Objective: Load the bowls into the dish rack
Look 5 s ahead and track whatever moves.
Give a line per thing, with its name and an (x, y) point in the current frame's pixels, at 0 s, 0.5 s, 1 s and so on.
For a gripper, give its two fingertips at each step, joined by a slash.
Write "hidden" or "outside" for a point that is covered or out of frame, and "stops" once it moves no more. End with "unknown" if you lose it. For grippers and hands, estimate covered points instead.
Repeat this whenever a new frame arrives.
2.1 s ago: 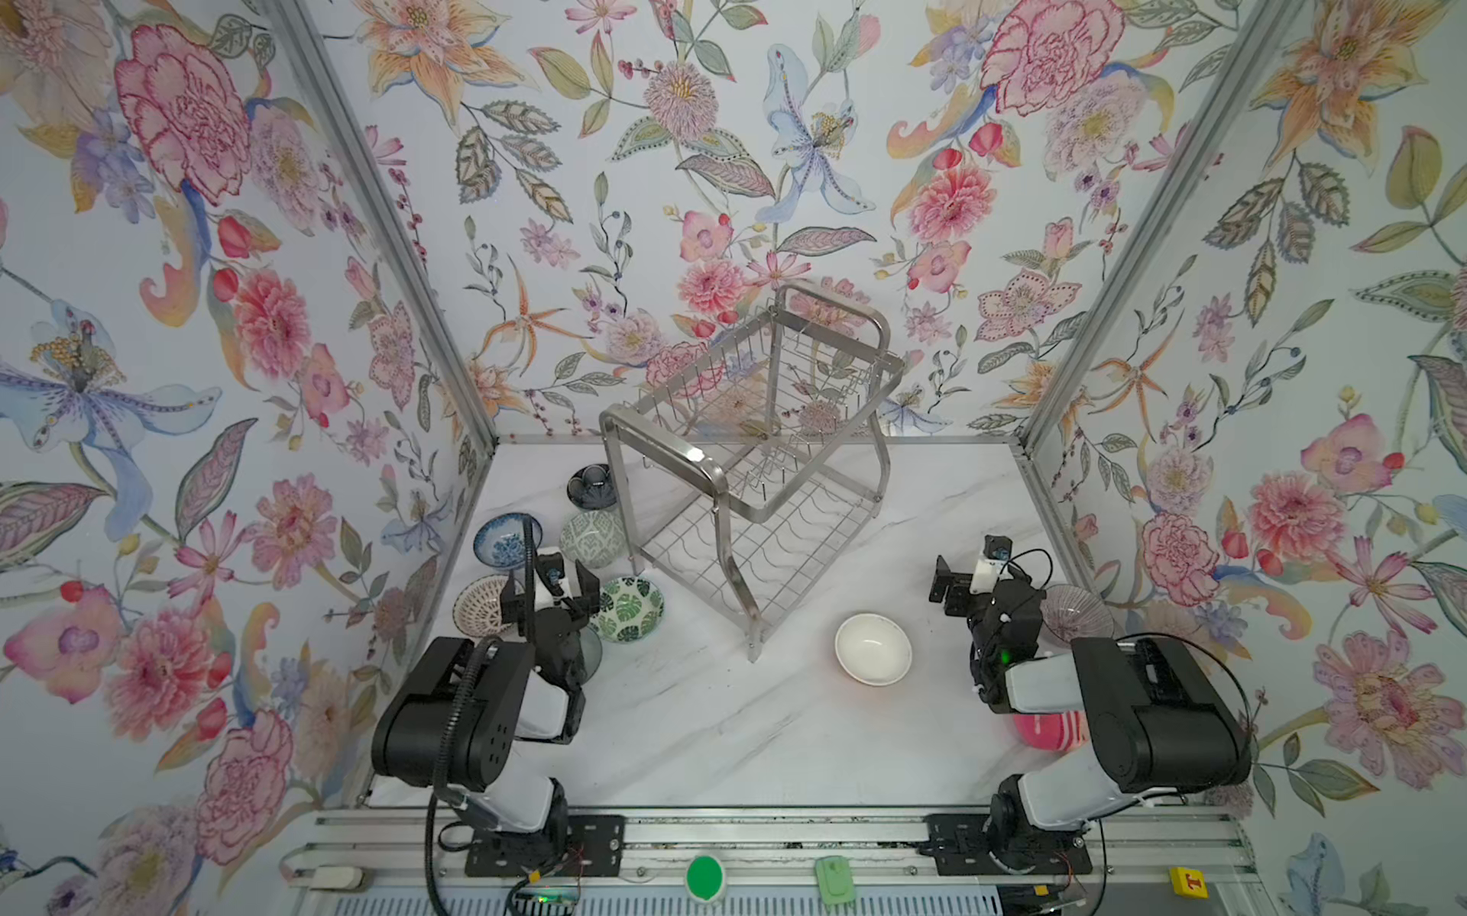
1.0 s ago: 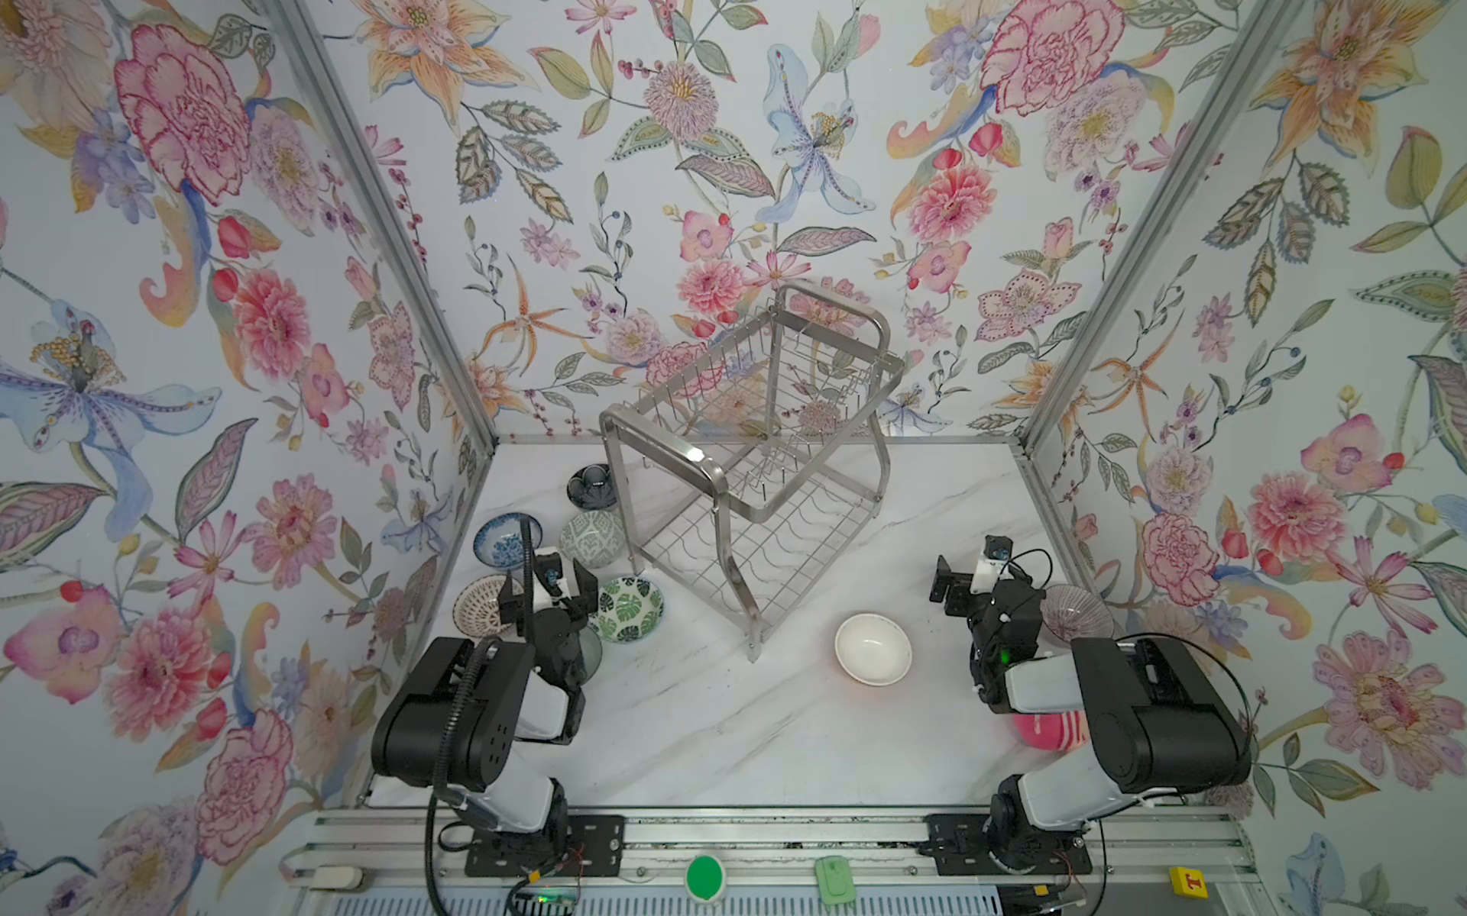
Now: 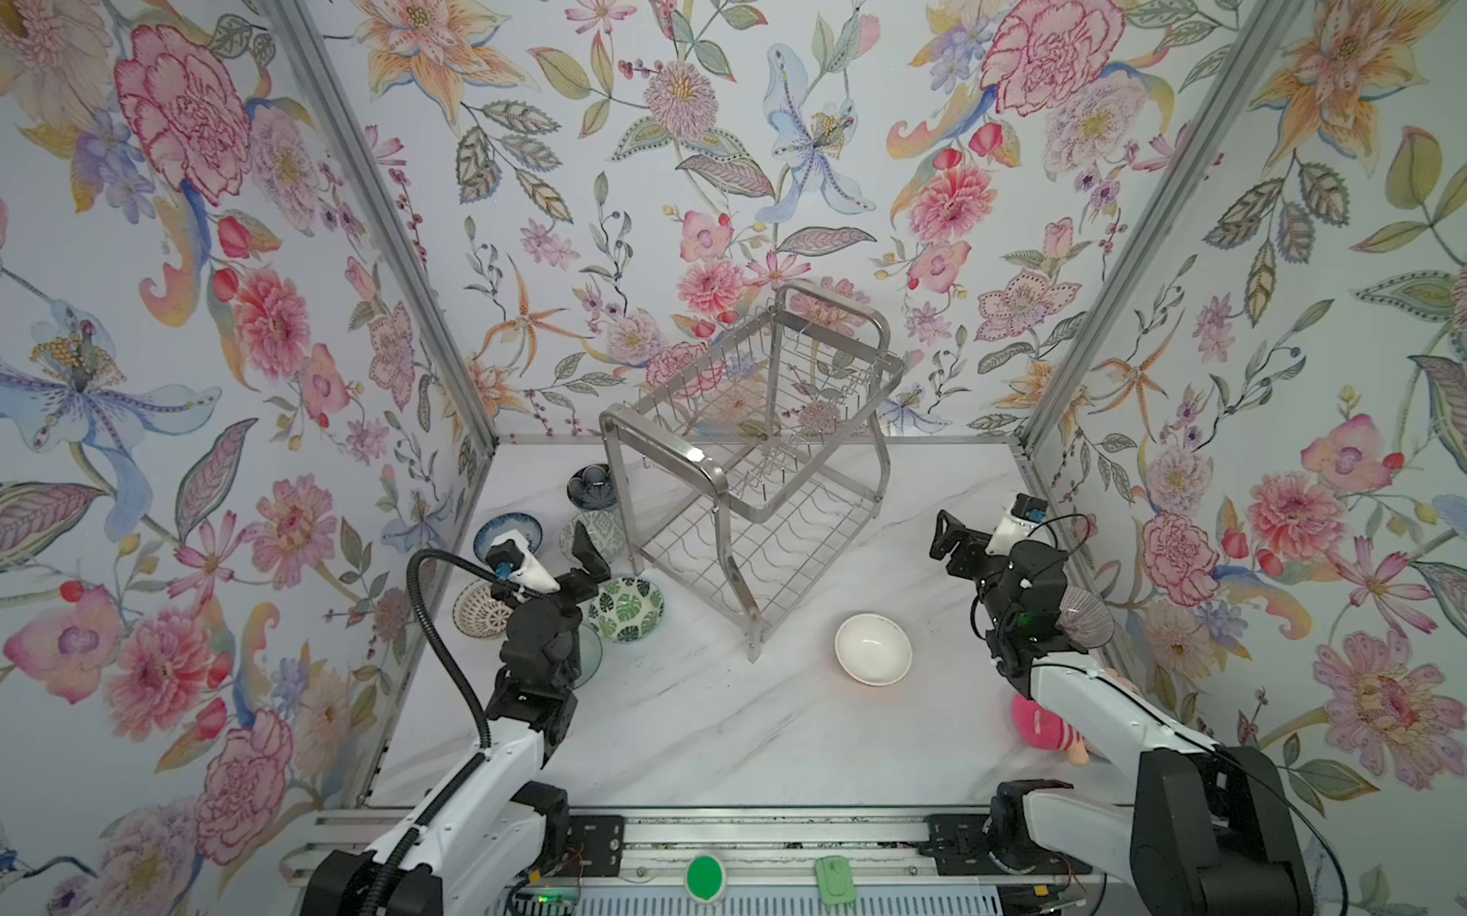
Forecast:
two-tier metal dish rack: (754, 458) (754, 458) (754, 458) (755, 458) (762, 458) (782, 454) (803, 448) (816, 442) (823, 440) stops
left gripper: (509, 545)/(580, 522) (608, 563)/(662, 543) (632, 563)/(683, 545) (640, 561)/(691, 545) (645, 561)/(695, 548) (650, 562)/(703, 551) (671, 562)/(723, 553) (701, 556)/(749, 545) (699, 550)/(736, 540) (704, 543)/(729, 538) (704, 536)/(718, 534)
right gripper: (942, 511)/(999, 524) (877, 457)/(926, 463) (864, 435)/(905, 438) (863, 443)/(893, 443) (873, 451)/(891, 448) (897, 461)/(910, 459) (918, 477)/(933, 474) (926, 490)/(942, 488) (928, 497)/(944, 495) stops

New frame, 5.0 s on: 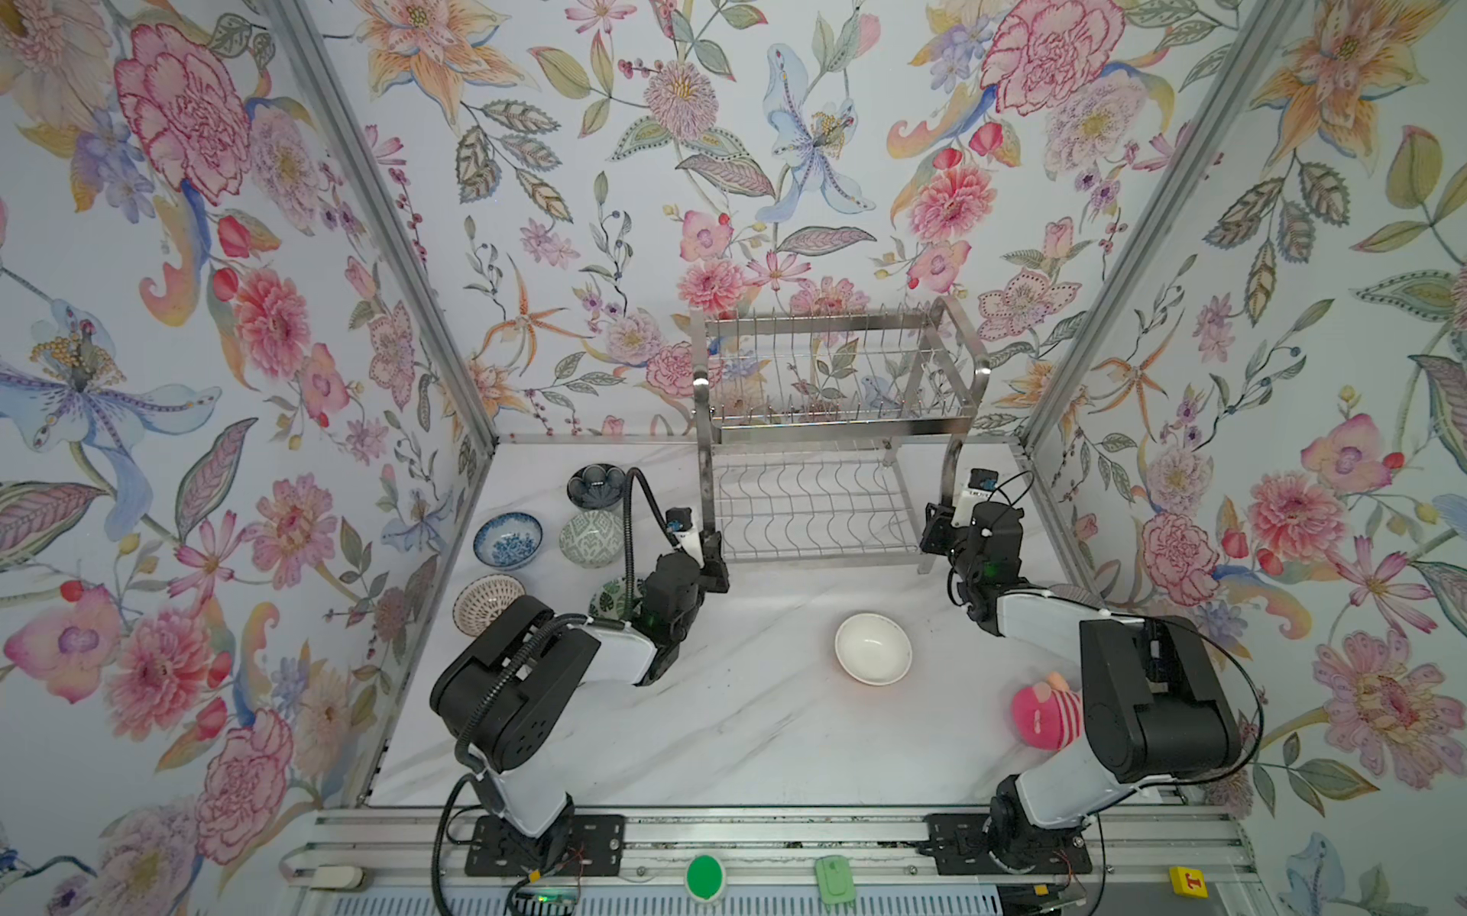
left gripper: (704, 536)/(718, 534) (706, 534)/(720, 531) (695, 523)/(708, 521) (686, 519)/(698, 517) (681, 518)/(694, 515) (680, 517)/(694, 515) (674, 515)/(696, 513) (662, 513)/(702, 513) (649, 515)/(696, 513) (692, 532)/(744, 535) (759, 538)/(808, 550)
right gripper: (931, 504)/(947, 504) (938, 522)/(954, 520) (926, 529)/(942, 529) (913, 529)/(929, 529) (908, 522)/(924, 522) (907, 523)/(924, 523) (904, 524)/(927, 524) (899, 523)/(935, 526) (899, 526)/(945, 532) (917, 547)/(967, 556) (958, 565)/(1002, 575)

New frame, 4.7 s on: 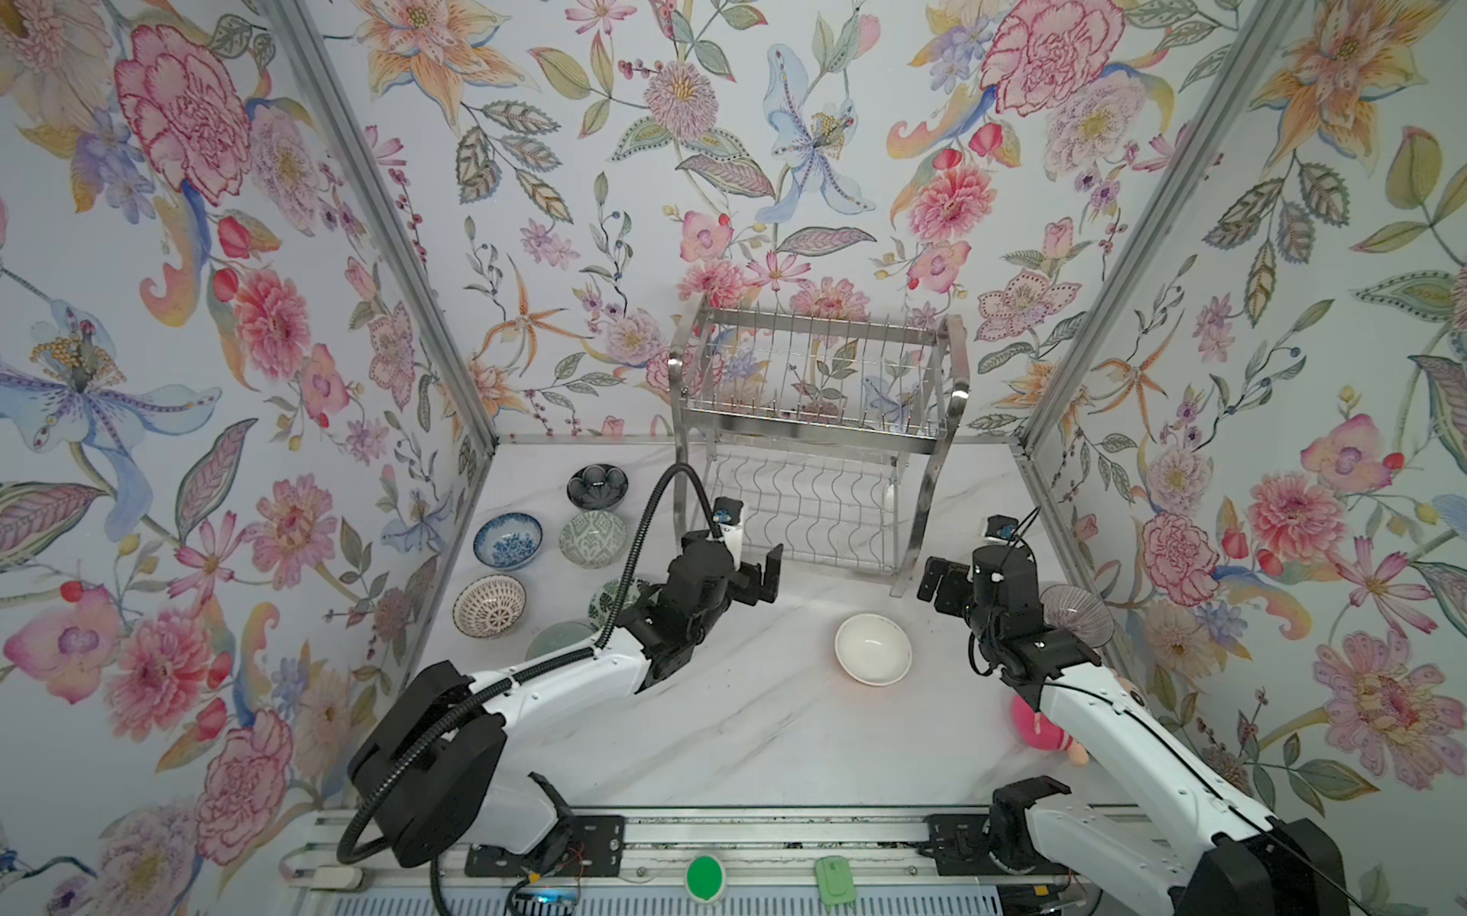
pale pink bowl: (1073, 618) (1073, 618) (1073, 618) hidden hidden hidden hidden hidden hidden (992, 587) (941, 569)
left gripper: (727, 538)/(779, 545) (781, 538)/(828, 553) (827, 538)/(868, 559) (830, 539)/(870, 560) (832, 540)/(872, 562) (833, 540)/(872, 563) (827, 539)/(868, 563) (822, 538)/(863, 562) (810, 543)/(854, 565) (794, 547)/(841, 567) (767, 548)/(814, 562)
right gripper: (931, 556)/(981, 566) (976, 570)/(1017, 581) (1013, 580)/(1045, 593) (1018, 585)/(1045, 597) (1024, 591)/(1045, 601) (1029, 594)/(1045, 603) (1031, 590)/(1044, 598) (1029, 584)/(1040, 590) (1000, 577)/(1011, 581) (965, 570)/(977, 572) (920, 556)/(931, 557)

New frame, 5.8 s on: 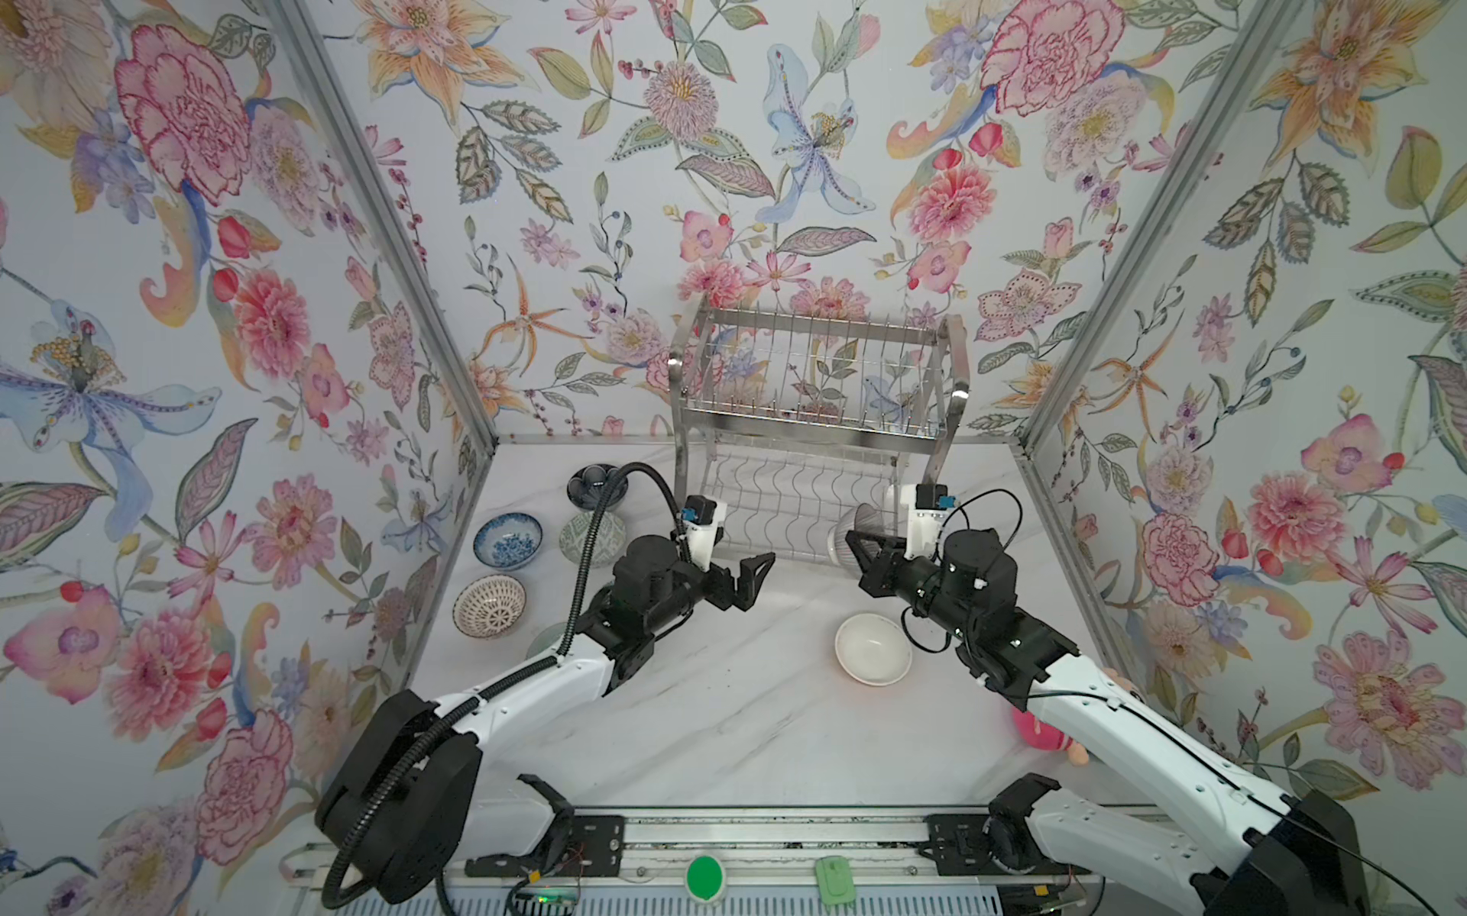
pale pink bowl: (860, 540) (809, 526) (773, 510) (759, 493) (745, 477) (733, 469) stops
left gripper: (722, 550)/(773, 554) (692, 544)/(742, 548) (676, 539)/(726, 544) (683, 536)/(732, 542) (688, 533)/(736, 539) stops
right gripper: (848, 534)/(857, 534) (799, 521)/(809, 519) (766, 505)/(774, 502) (754, 485)/(762, 482) (743, 467)/(750, 463) (733, 458)/(740, 451) (733, 448)/(740, 443) stops

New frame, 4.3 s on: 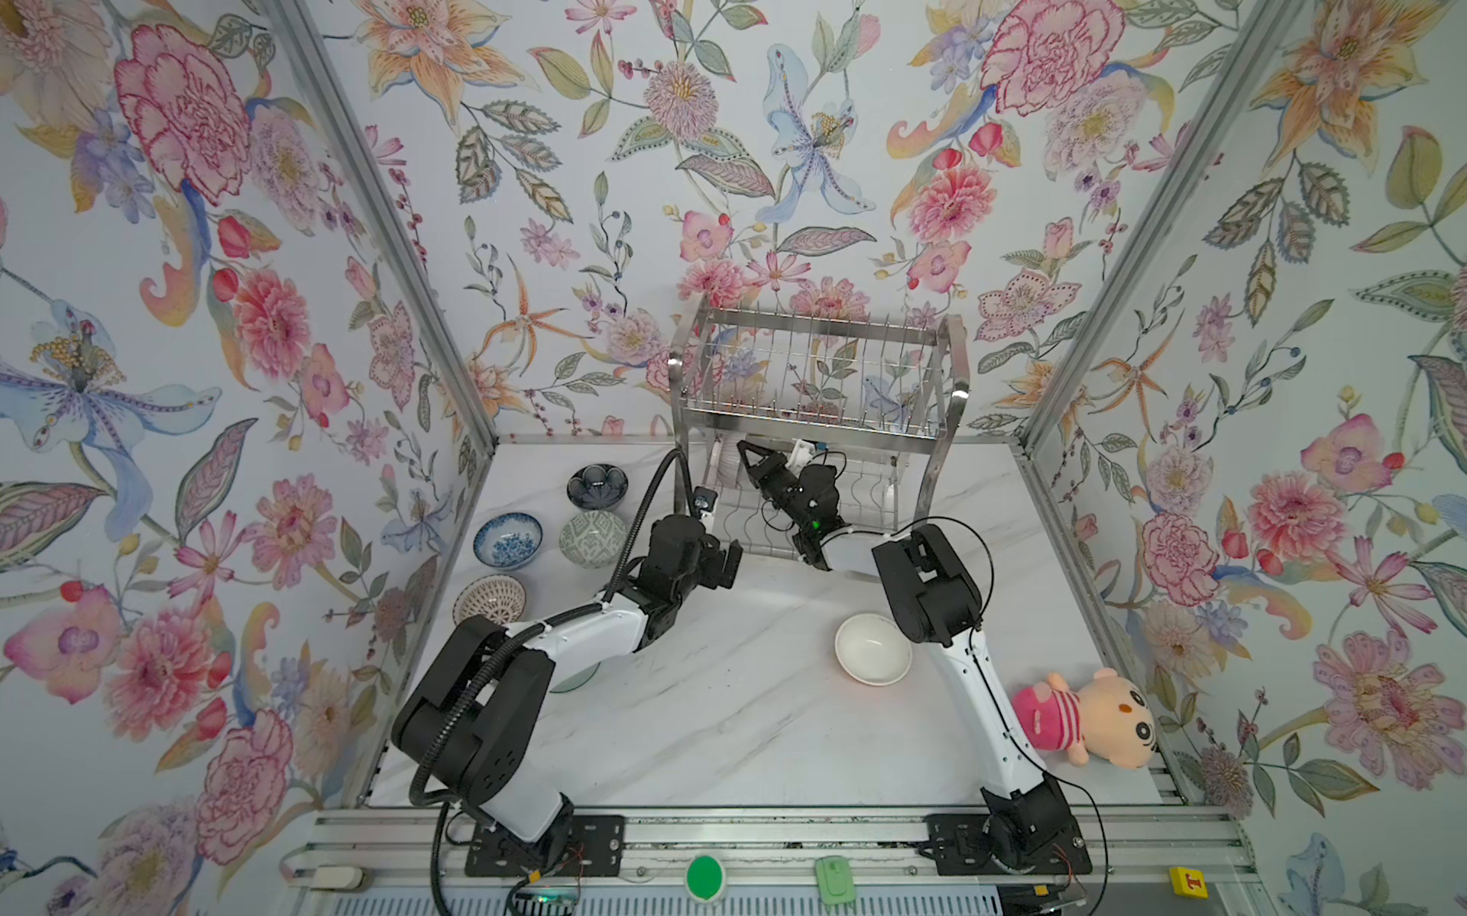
left gripper: (694, 531)/(740, 540) (694, 531)/(740, 540) (693, 530)/(739, 538) (688, 532)/(734, 538) (676, 539)/(723, 545) (667, 550)/(716, 554) (673, 562)/(723, 564) (696, 576)/(746, 582) (740, 592)/(787, 604) stops
right gripper: (736, 447)/(745, 440) (734, 449)/(745, 440) (733, 447)/(748, 441) (736, 452)/(752, 447) (742, 465)/(758, 458) (746, 481)/(764, 473) (754, 500)/(782, 497) (799, 551)/(838, 551) (868, 600)/(903, 600) (894, 639)/(917, 635) (889, 639)/(903, 634)

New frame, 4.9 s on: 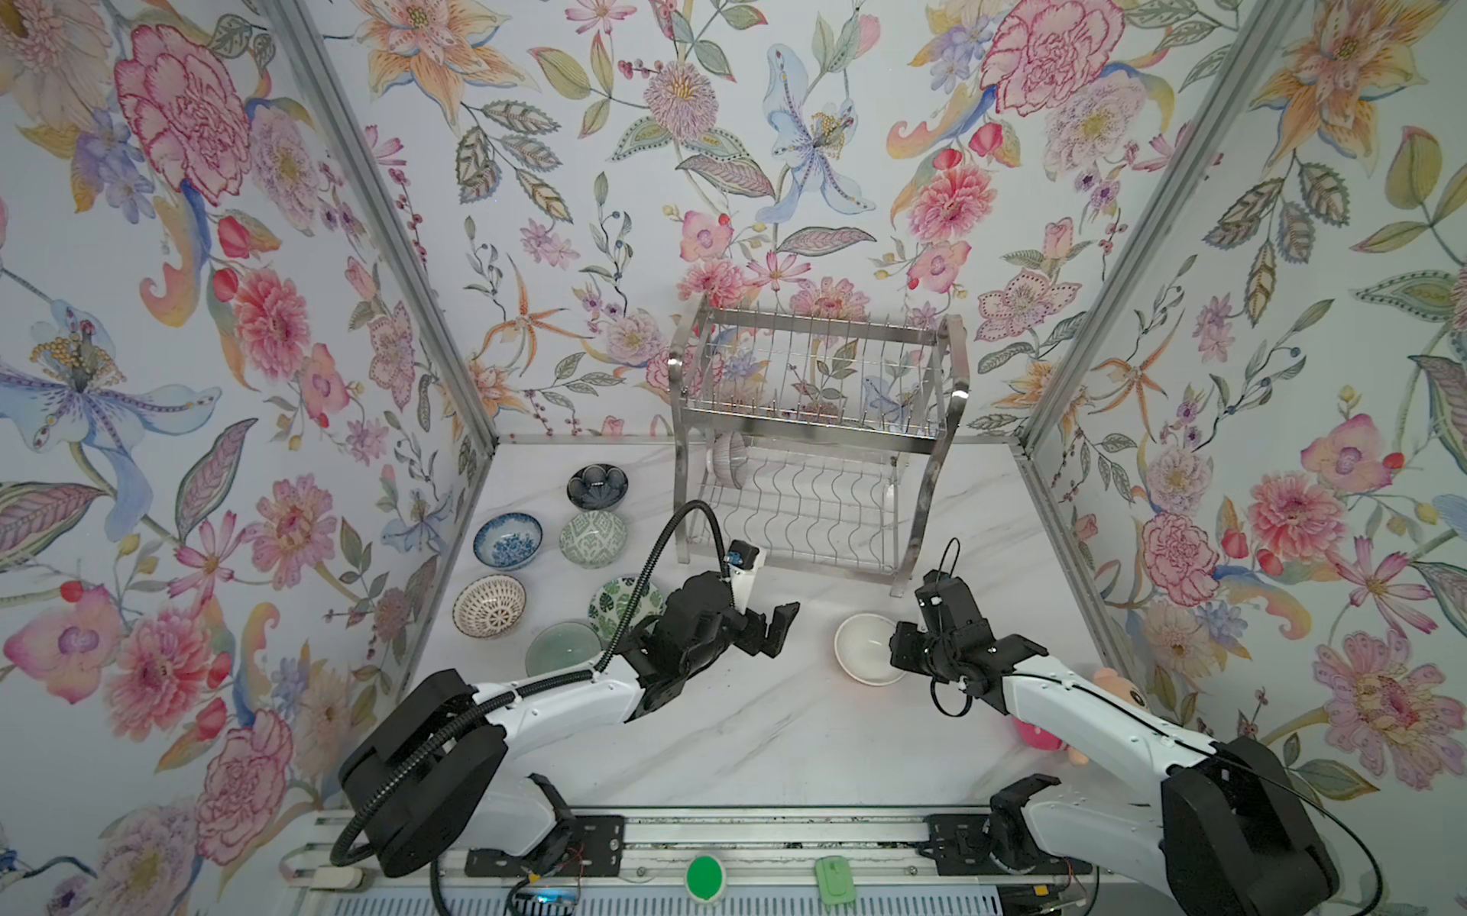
orange bowl with white interior: (871, 648) (834, 637) (797, 625) (775, 618) (775, 618) (775, 618) (775, 618) hidden hidden hidden (772, 520)
left gripper: (754, 589)/(800, 602) (726, 584)/(773, 594) (698, 580)/(747, 586) (677, 576)/(728, 581) (662, 578)/(713, 582) (649, 590)/(698, 594) (650, 600)/(698, 605) (651, 600)/(699, 605) (651, 584)/(701, 591) (675, 574)/(726, 581) (692, 565)/(742, 572)
right gripper: (896, 641)/(910, 637) (859, 628)/(873, 623) (822, 615)/(836, 610) (798, 602)/(816, 598) (772, 598)/(795, 594) (733, 607)/(756, 602) (729, 613)/(746, 608) (729, 611)/(740, 607) (736, 602)/(747, 598) (752, 549)/(762, 545) (757, 508)/(766, 503)

